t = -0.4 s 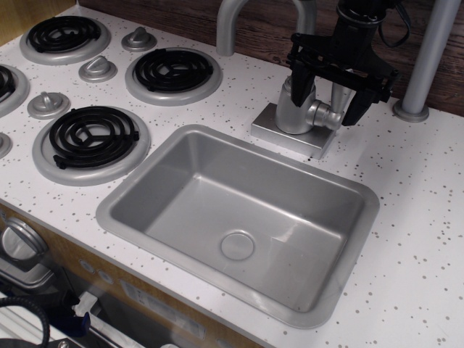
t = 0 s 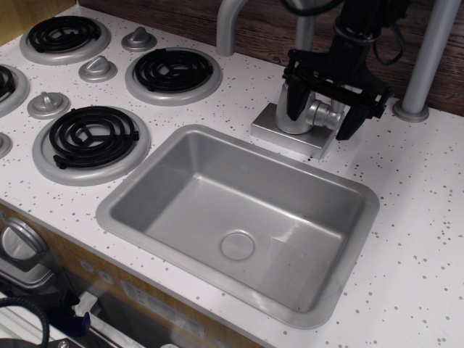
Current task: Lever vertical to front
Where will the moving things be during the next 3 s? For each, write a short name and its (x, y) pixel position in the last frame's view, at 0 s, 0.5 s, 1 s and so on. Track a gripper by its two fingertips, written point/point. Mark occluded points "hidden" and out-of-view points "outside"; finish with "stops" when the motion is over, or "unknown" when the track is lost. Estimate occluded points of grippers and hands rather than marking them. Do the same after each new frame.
silver faucet lever: (338, 97) (338, 97) (338, 98) (339, 98) (336, 103) (332, 110) (330, 114)
black robot gripper: (293, 120)/(340, 139) (303, 111)/(343, 127) (313, 102)/(345, 115) (323, 92)/(348, 103) (320, 102)/(345, 111) (315, 115)/(339, 124) (312, 123)/(336, 131)

